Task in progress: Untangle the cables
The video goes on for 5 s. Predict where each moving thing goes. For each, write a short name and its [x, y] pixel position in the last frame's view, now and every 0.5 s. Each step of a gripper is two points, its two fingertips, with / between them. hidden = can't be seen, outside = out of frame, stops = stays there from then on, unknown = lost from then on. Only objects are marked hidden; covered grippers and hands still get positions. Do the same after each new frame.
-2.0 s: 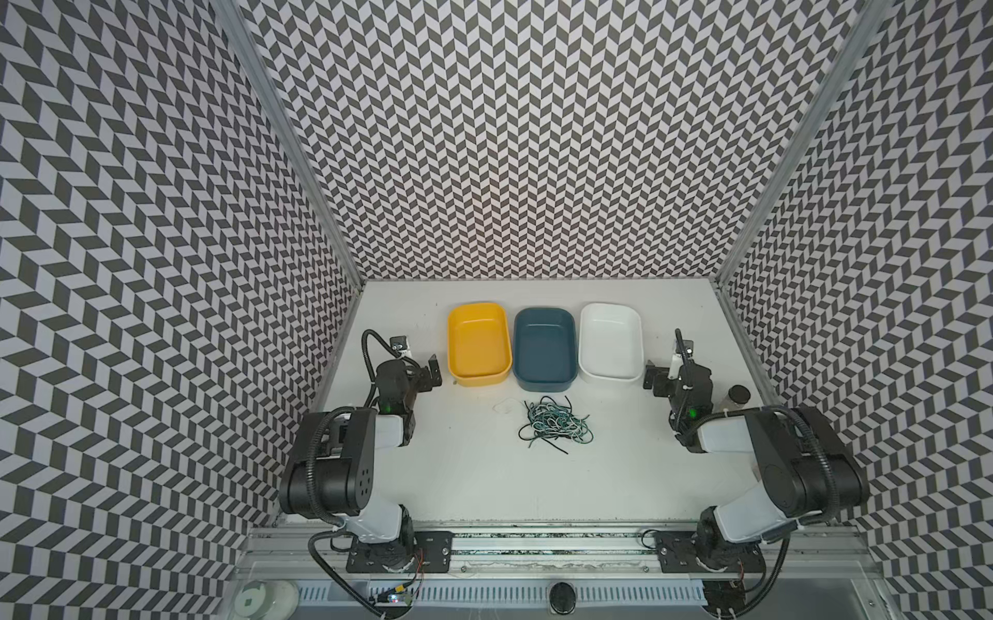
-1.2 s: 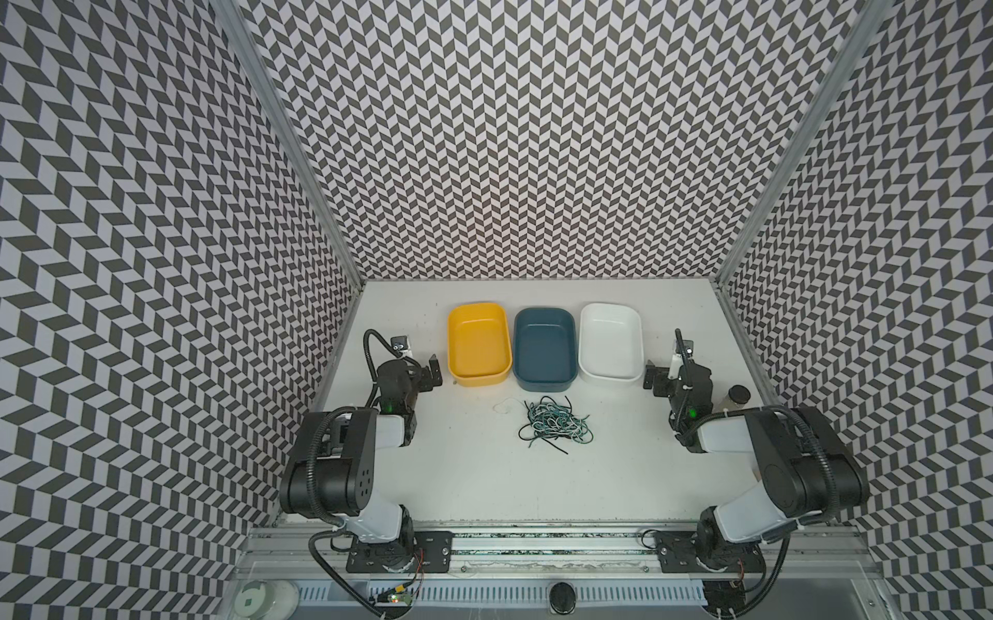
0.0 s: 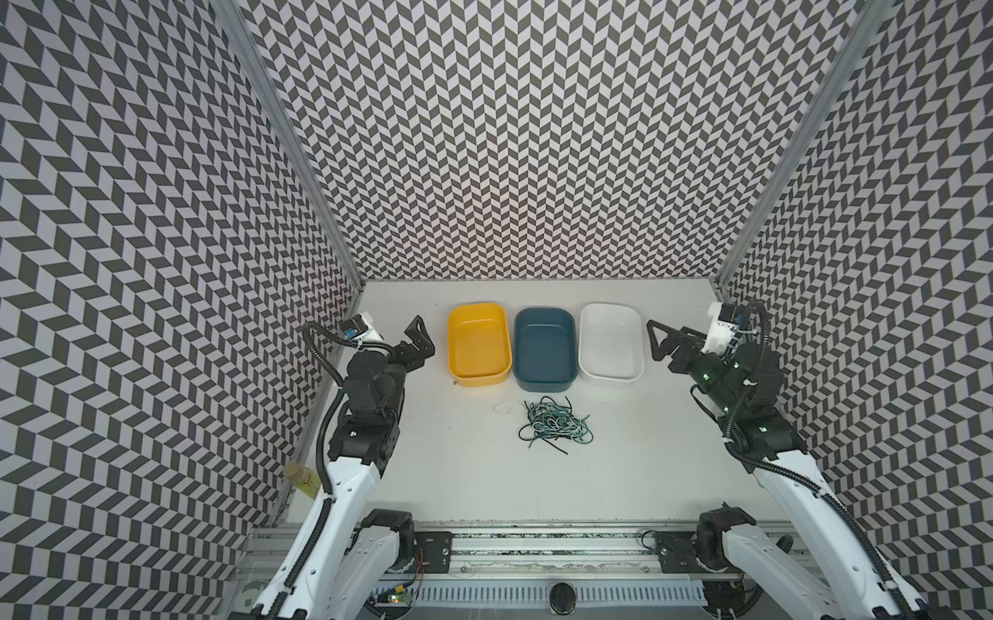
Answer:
short green cable: [552, 425] [552, 425] [552, 425] [552, 425] [552, 425] [552, 425] [540, 462] [532, 491] stops
short black cable: [548, 423] [548, 423] [548, 423] [548, 423] [548, 423] [548, 423] [531, 415] [517, 408] [504, 415] [498, 425] [493, 429]
long black cable: [552, 425] [552, 425] [552, 425] [552, 425] [552, 425] [552, 425] [538, 420] [527, 414] [519, 425] [516, 439] [505, 440]
thin white cable: [549, 419] [549, 419] [549, 419] [549, 419] [552, 419] [555, 419] [540, 414] [532, 409] [527, 419] [527, 424] [520, 425]
robot's left gripper: [383, 335]/[420, 318] [452, 372]/[488, 360] [500, 418]/[539, 418] [517, 421]/[552, 422] [537, 417]/[553, 418] [545, 413]/[546, 413] [518, 391]/[519, 391] [491, 386]/[491, 386] [476, 380]/[476, 380] [461, 397]/[462, 397] [476, 390]/[477, 390]
robot's right gripper: [654, 322]/[684, 328] [586, 403]/[610, 401] [586, 437]/[603, 435] [585, 438]/[593, 437] [586, 436]/[588, 435] [586, 430]/[587, 430] [603, 424]/[603, 424] [624, 429]/[624, 429] [652, 433]/[652, 433] [672, 437]/[672, 437] [666, 428]/[677, 432]

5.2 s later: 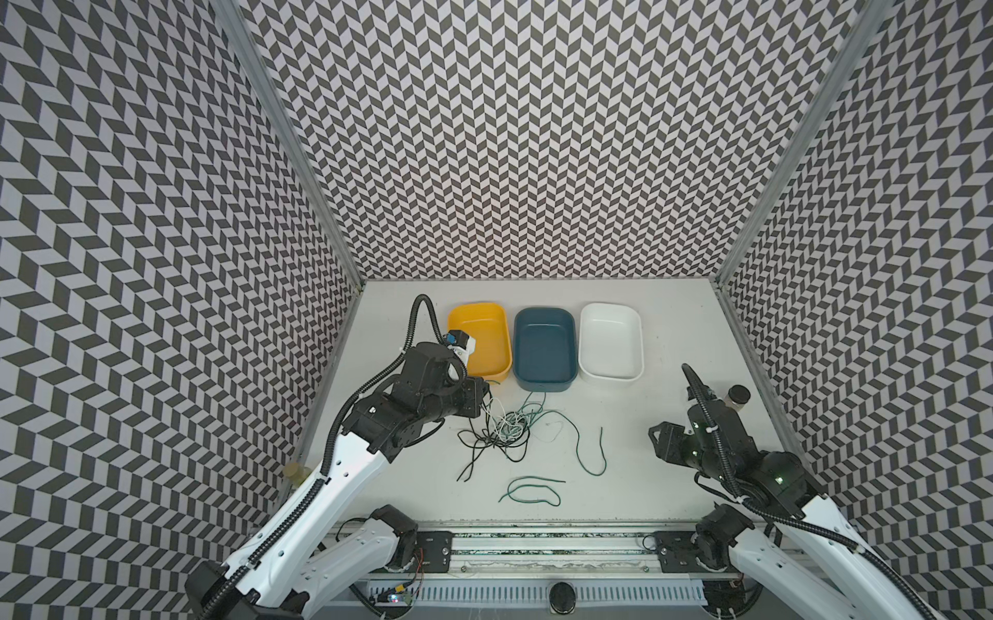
short green cable: [532, 491] [532, 491] [532, 491] [531, 491] [529, 488] [530, 483] [532, 484] [534, 482] [537, 472] [544, 454] [537, 425]
robot's left gripper: [487, 387]/[488, 387] [492, 382]/[493, 382] [480, 385]/[480, 385] [476, 384]/[477, 384] [476, 385]/[476, 385] [482, 388]/[482, 389] [487, 392]/[487, 392] [479, 394]/[480, 394] [479, 394]/[480, 394] [479, 398]/[479, 398] [477, 420]/[478, 421]
robot's right gripper: [651, 430]/[670, 436] [582, 458]/[599, 448] [541, 481]/[553, 466] [527, 480]/[535, 469] [528, 476]/[534, 470] [540, 461]/[540, 461] [537, 472]/[548, 457] [535, 493]/[546, 475] [540, 472]/[540, 472] [545, 454]/[545, 454] [552, 431]/[552, 431]

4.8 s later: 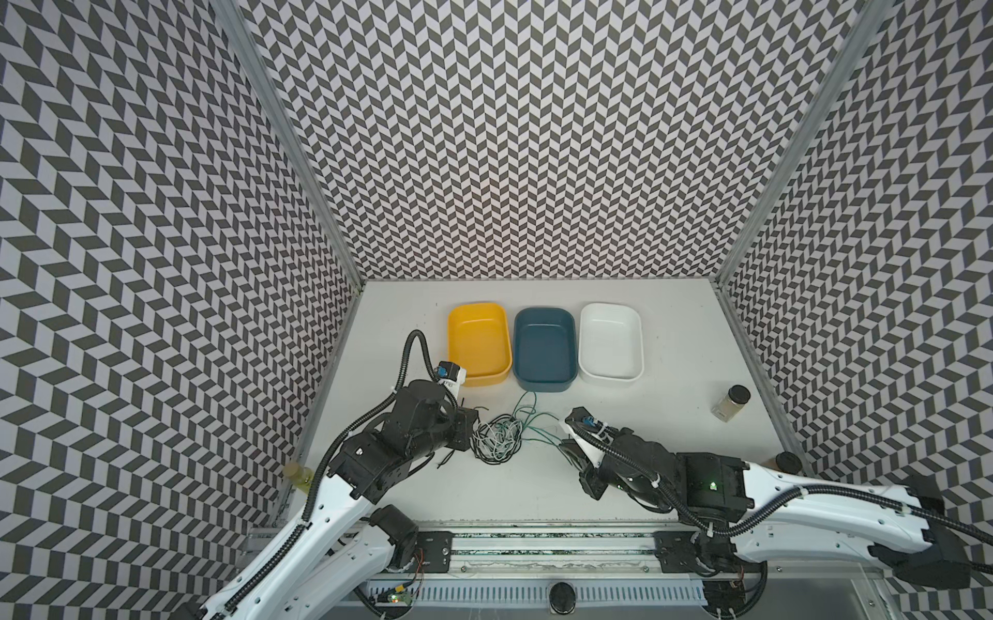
short green cable: [549, 437] [520, 406] [486, 358] [477, 342] [475, 350] [479, 358] stops
long black cable: [495, 439] [495, 439] [495, 439] [495, 439] [495, 439] [495, 439] [495, 439] [495, 440] [498, 436] [502, 431] [511, 426]
thin white cable: [498, 437] [498, 437] [498, 437] [498, 437] [498, 437] [498, 437] [498, 437] [498, 437] [502, 429] [507, 419] [514, 412]
robot's left gripper: [475, 413]/[476, 413] [477, 417]/[477, 417] [472, 414]/[472, 414] [470, 413]/[470, 413] [470, 413]/[471, 414] [471, 414]/[472, 414] [472, 410]/[473, 410] [481, 416]/[481, 417] [483, 412]/[484, 412] [497, 390]/[498, 390] [484, 393]/[484, 393]
robot's right gripper: [557, 444]/[557, 443] [525, 405]/[525, 405] [495, 357]/[496, 357] [485, 338]/[485, 338] [487, 346]/[487, 346] [486, 346]/[496, 343] [521, 381]/[534, 372] [515, 450]/[529, 439] [496, 456]/[510, 439] [502, 425]/[512, 416] [541, 421]/[542, 420]

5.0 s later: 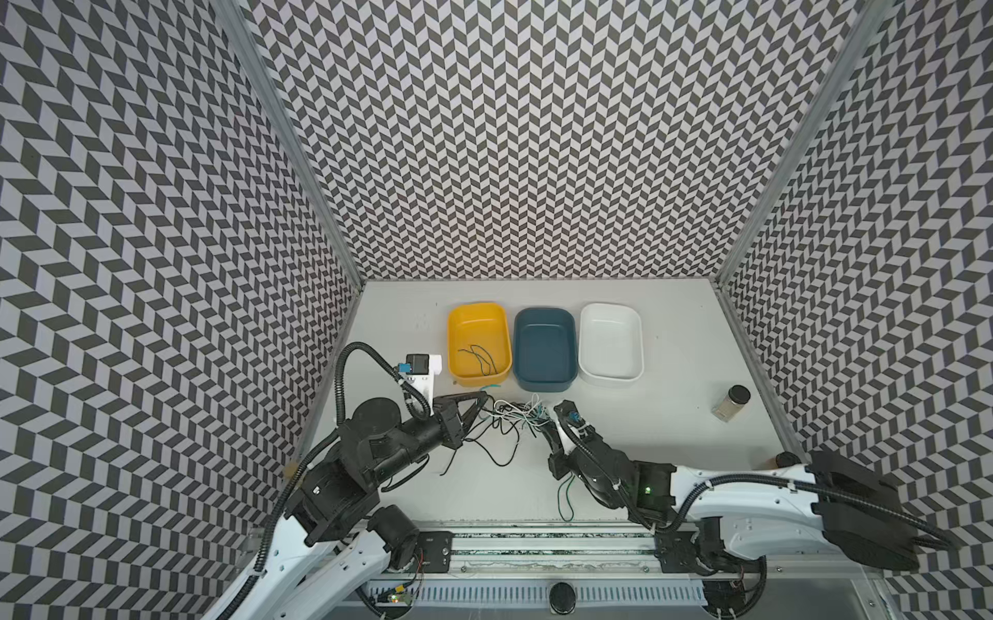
short black cable: [482, 432] [501, 436] [489, 450] [481, 451] [481, 454] [482, 454] [487, 452] [494, 446] [495, 444] [511, 434] [531, 427]
long black cable: [511, 426] [529, 432] [514, 459] [531, 481] [532, 482] [532, 482] [534, 477] [540, 465] [549, 458] [561, 434] [564, 442]
long green cable: [545, 437] [563, 443] [532, 445] [548, 458] [552, 459] [553, 459] [553, 454] [555, 439] [562, 424] [579, 402] [584, 424]
thin white cable: [514, 412] [520, 420] [518, 445] [533, 458] [534, 459] [534, 459] [535, 456] [542, 446] [553, 435] [574, 415] [578, 436]
robot's left gripper: [484, 393]/[484, 393] [479, 409]/[480, 409] [468, 422]/[482, 419] [454, 396]/[479, 392] [480, 435]/[499, 429] [499, 453]/[519, 447] [514, 458]/[531, 455] [522, 461]/[535, 459] [530, 457]/[531, 457] [528, 453]/[528, 453] [519, 426]/[531, 426]
robot's right gripper: [541, 421]/[542, 420] [566, 430]/[567, 429] [585, 445]/[594, 441] [553, 460]/[569, 449] [536, 439]/[554, 432] [528, 416]/[544, 416] [531, 409]/[531, 409] [530, 390]/[530, 390] [544, 378]/[544, 378] [583, 356]/[583, 356] [574, 382]/[574, 382]

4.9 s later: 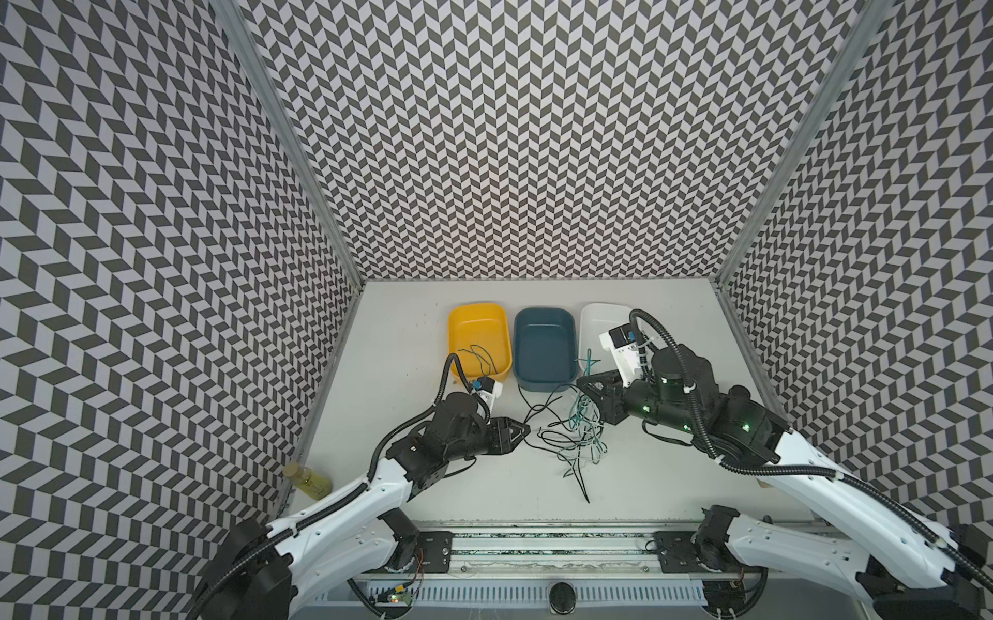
short black cable: [531, 426] [531, 428] [531, 428] [532, 429] [533, 431] [534, 429] [518, 420] [487, 414] [481, 356] [563, 297] [601, 305]
long green cable: [586, 422] [576, 434] [576, 434] [573, 435] [570, 441] [574, 437] [588, 439] [602, 445] [612, 451] stops
thin white cable: [580, 434] [571, 443] [571, 443] [570, 445] [568, 450] [569, 448] [580, 454] [594, 460] stops
robot's left gripper: [521, 430]/[530, 430] [534, 425]/[546, 426] [531, 440]/[546, 449] [530, 443]/[545, 453] [536, 449]/[550, 460] [538, 450]/[539, 450] [489, 421]/[489, 422] [457, 385]/[458, 385] [474, 306]/[474, 306] [574, 225]/[575, 225] [619, 228]/[619, 229]
robot's right gripper: [577, 379]/[577, 379] [566, 397]/[566, 397] [566, 398]/[566, 398] [563, 403]/[563, 403] [559, 411]/[559, 411] [566, 402]/[566, 402] [603, 398]/[603, 398] [605, 403]/[605, 403] [602, 410]/[602, 410] [619, 413]/[619, 413] [622, 416]/[622, 416]

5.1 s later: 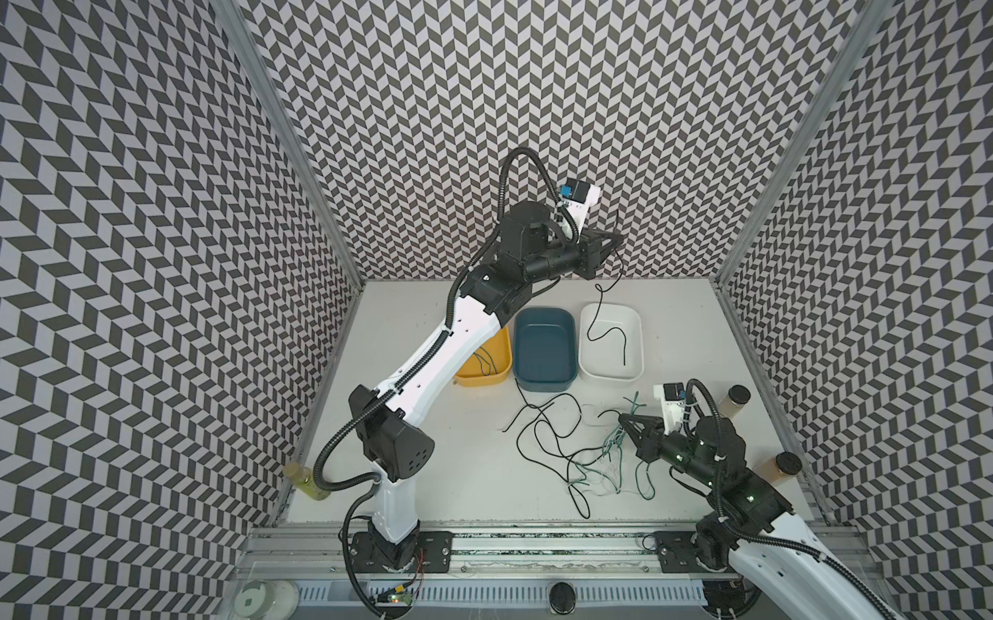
short black cable: [607, 310] [608, 332] [610, 337] [611, 343] stops
robot's left gripper: [621, 237]/[621, 237] [642, 286]/[643, 286] [643, 320]/[643, 320] [630, 343]/[630, 343] [613, 345]/[626, 348] [601, 297]/[620, 300] [552, 359]/[572, 364] [529, 420]/[549, 424] [530, 438]/[549, 442] [533, 442]/[549, 446] [544, 442]/[546, 443]

